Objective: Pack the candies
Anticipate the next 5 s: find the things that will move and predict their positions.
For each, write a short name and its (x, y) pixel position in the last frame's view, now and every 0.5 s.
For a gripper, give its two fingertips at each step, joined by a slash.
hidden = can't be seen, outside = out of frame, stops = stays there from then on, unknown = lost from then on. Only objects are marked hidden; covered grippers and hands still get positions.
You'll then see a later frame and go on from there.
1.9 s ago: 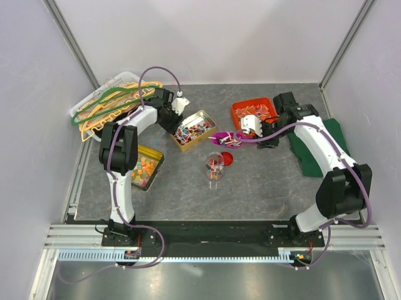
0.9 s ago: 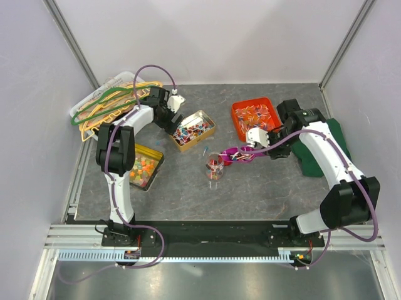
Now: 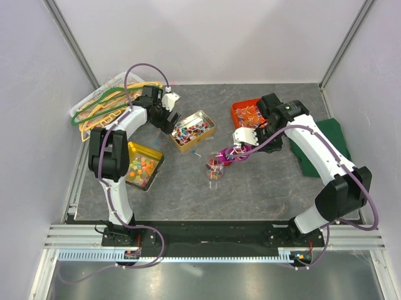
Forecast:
magenta plastic scoop: (236, 154) (234, 153) (232, 153) (231, 152) (230, 151) (229, 151) (227, 151) (232, 134) (255, 105) (282, 101) (281, 105)
robot's left gripper: (159, 121)/(172, 131) (157, 121)/(171, 131) (155, 121)/(169, 130) (155, 121)/(169, 129) (155, 121)/(169, 129) (154, 121)/(169, 129) (154, 121)/(169, 129) (154, 118)/(168, 127) (153, 111)/(168, 120) (158, 121)/(171, 132) (159, 126)/(171, 139)
robot's right gripper: (267, 152)/(266, 147) (264, 147)/(263, 142) (264, 145)/(262, 140) (264, 142)/(263, 137) (264, 142)/(262, 136) (263, 141)/(261, 136) (262, 139)/(259, 134) (264, 126)/(263, 120) (291, 122)/(294, 118) (292, 122)/(296, 120) (289, 123)/(293, 121)

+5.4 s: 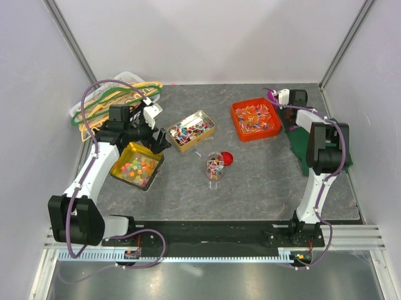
red jar lid: (226, 159) (226, 159) (226, 159) (226, 159) (226, 159) (226, 159) (226, 159) (231, 146) (233, 124) (229, 115) (225, 123)
robot's left gripper: (159, 130)/(170, 144) (158, 129)/(170, 144) (158, 131)/(170, 146) (158, 143)/(169, 160) (159, 144)/(170, 161) (160, 143)/(171, 161) (160, 144)/(171, 161) (163, 142)/(173, 158) (177, 116)/(185, 132) (173, 109)/(184, 132) (188, 120)/(186, 139)
robot's right gripper: (285, 125)/(289, 123) (281, 126)/(289, 122) (293, 99)/(304, 96) (246, 129)/(251, 124) (230, 152)/(233, 148) (231, 157)/(234, 153) (228, 155)/(229, 155) (235, 146)/(235, 146) (241, 105)/(241, 105) (233, 107)/(233, 107) (228, 116)/(228, 116)

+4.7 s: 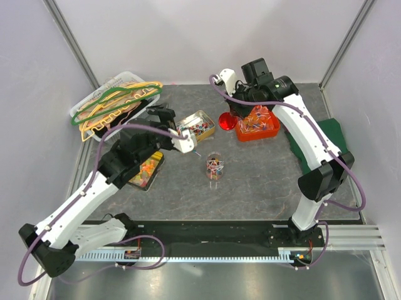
red jar lid: (227, 121) (223, 124) (223, 125) (223, 127) (225, 129) (226, 132) (228, 133) (221, 124) hidden hidden hidden
robot's left gripper: (169, 105)/(176, 127) (204, 124)/(200, 141) (226, 129)/(220, 142) (228, 133)/(224, 141) (227, 134)/(225, 138) (228, 133)/(225, 139) (228, 134)/(227, 136) (225, 123)/(224, 125) (185, 124)/(186, 126) (194, 128)/(195, 130) (209, 126)/(210, 128)
robot's right gripper: (231, 114)/(231, 114) (225, 117)/(225, 117) (225, 118)/(225, 118) (225, 122)/(225, 122) (226, 121)/(226, 121) (228, 125)/(228, 125) (229, 126)/(229, 126) (237, 115)/(245, 103) (250, 115)/(266, 100) (247, 113)/(261, 96) (234, 122)/(250, 106)

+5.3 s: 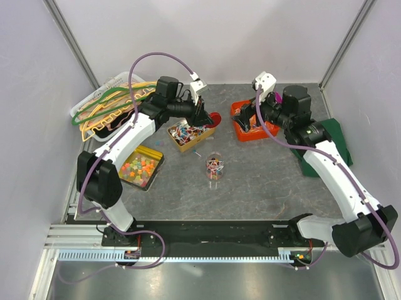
red jar lid: (213, 119) (219, 120) (221, 122) (219, 127) hidden hidden hidden hidden hidden hidden hidden
robot's left gripper: (213, 121)/(214, 122) (219, 124)/(220, 125) (220, 123)/(220, 124) (221, 128)/(221, 128) (221, 128)/(221, 128) (222, 130)/(222, 130) (222, 130)/(222, 130) (222, 129)/(222, 129) (222, 129)/(222, 129) (222, 129)/(222, 129) (215, 124)/(215, 124)
robot's right gripper: (233, 117)/(249, 101) (225, 133)/(237, 113) (224, 142)/(234, 121) (223, 136)/(235, 117) (219, 140)/(229, 121) (218, 138)/(229, 120) (218, 137)/(229, 118) (217, 136)/(226, 119) stops

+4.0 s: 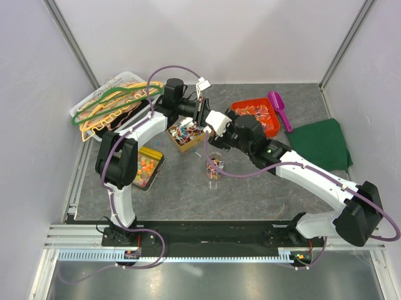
red jar lid: hidden hidden hidden hidden (233, 120) (232, 125) (230, 132) (228, 140) (223, 152) (219, 161) (219, 163)
robot's left gripper: (222, 129)/(222, 129) (222, 129)/(222, 129) (215, 124)/(215, 124) (189, 134)/(196, 141) (198, 153)/(206, 166) (207, 162)/(214, 178) (214, 165)/(220, 180) (219, 166)/(223, 176) (220, 166)/(225, 179) stops
robot's right gripper: (217, 136)/(228, 119) (218, 135)/(227, 121) (219, 135)/(227, 121) (227, 130)/(237, 117) (234, 124)/(245, 112) (232, 127)/(243, 115) (229, 139)/(236, 125) (227, 147)/(233, 133) (223, 159)/(225, 144) (221, 169)/(222, 156) (216, 167)/(218, 154)

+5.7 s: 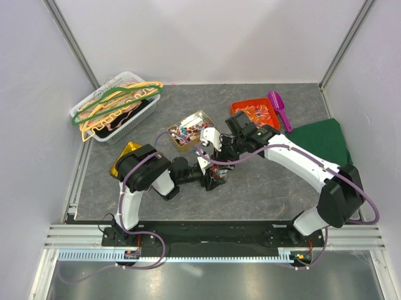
robot's right gripper: (218, 167)/(220, 154) (222, 171)/(222, 157) (219, 169)/(220, 155) (218, 173)/(219, 154) (219, 171)/(221, 151) (218, 159)/(223, 141) (212, 157)/(218, 139) (217, 154)/(224, 136) (223, 159)/(228, 140) (225, 163)/(228, 144) (222, 171)/(223, 153)

